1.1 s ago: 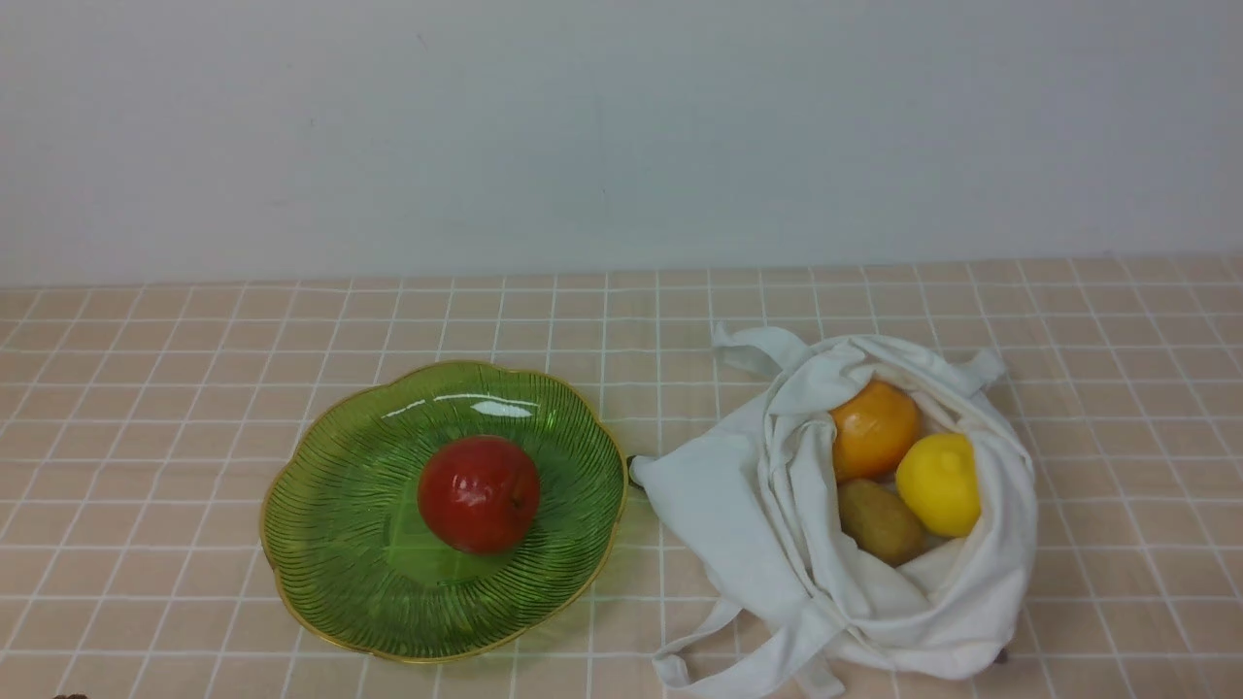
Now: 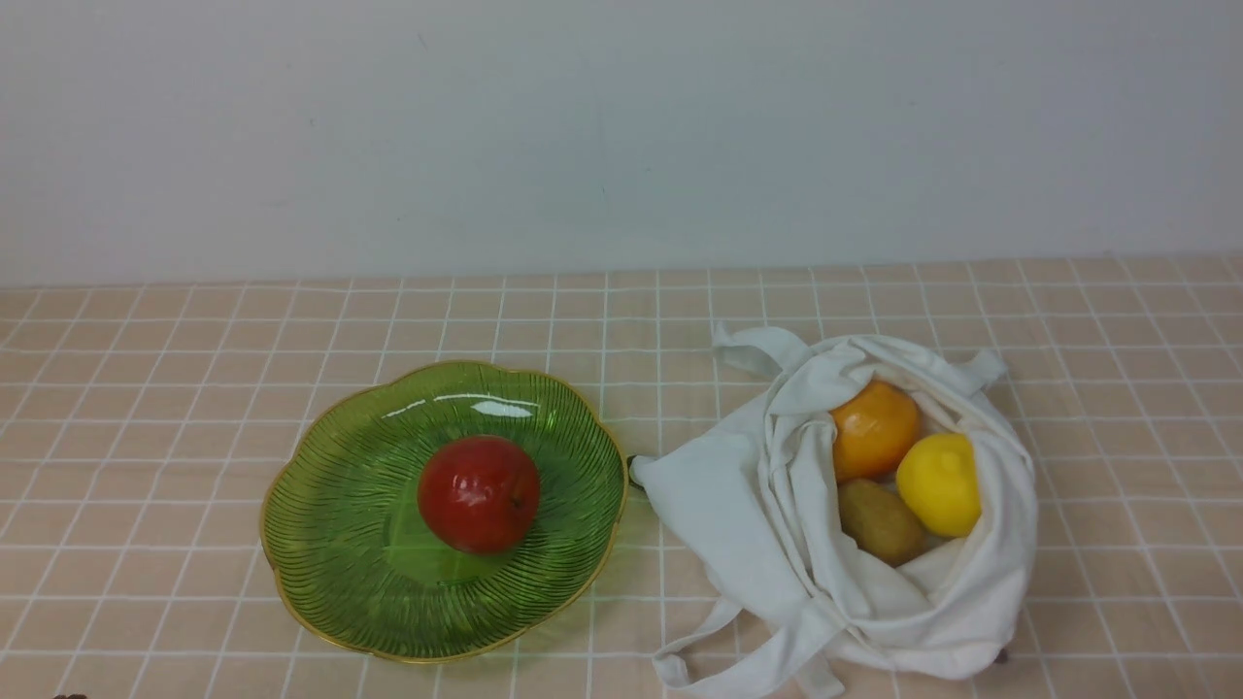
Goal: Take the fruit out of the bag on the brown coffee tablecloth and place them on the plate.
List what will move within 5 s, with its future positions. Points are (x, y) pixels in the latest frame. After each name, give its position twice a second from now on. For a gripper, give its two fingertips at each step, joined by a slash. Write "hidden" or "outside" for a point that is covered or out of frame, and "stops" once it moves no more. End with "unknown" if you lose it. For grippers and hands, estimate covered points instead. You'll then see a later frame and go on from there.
yellow lemon: (942, 483) (942, 483) (942, 483) (942, 483) (942, 484) (947, 486) (958, 489) (943, 464) (837, 401) (521, 460) (508, 553)
red apple: (478, 493) (478, 493) (478, 493) (478, 493) (478, 493) (478, 493) (478, 493) (478, 493) (478, 493) (477, 489) (482, 454)
orange fruit: (870, 429) (870, 429) (870, 429) (870, 429) (871, 429) (877, 429) (887, 432) (896, 434) stops
robot's right gripper: outside outside outside (1096, 455)/(1097, 455) (913, 424)/(915, 422) (902, 469)/(959, 422) (912, 485)/(971, 431) (950, 473)/(1003, 431) (847, 343)/(906, 312) (500, 451)/(550, 411) (487, 540)/(544, 504)

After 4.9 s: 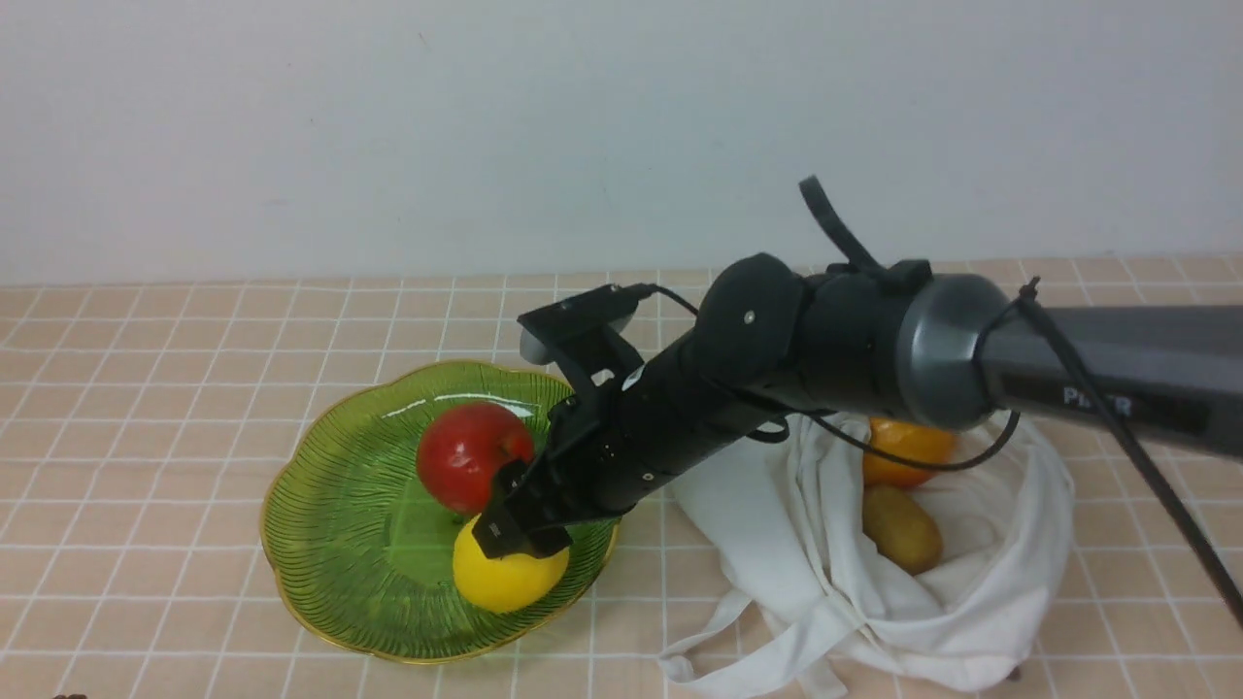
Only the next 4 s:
yellow lemon: (511, 557) (489, 526) (507, 536) stops
red apple: (474, 458) (536, 429) (496, 439) (514, 444) (519, 447) (506, 441) stops
robot's right gripper: (490, 536)/(540, 502) (489, 510)/(569, 461) (852, 61)/(853, 60) outside outside outside outside stops

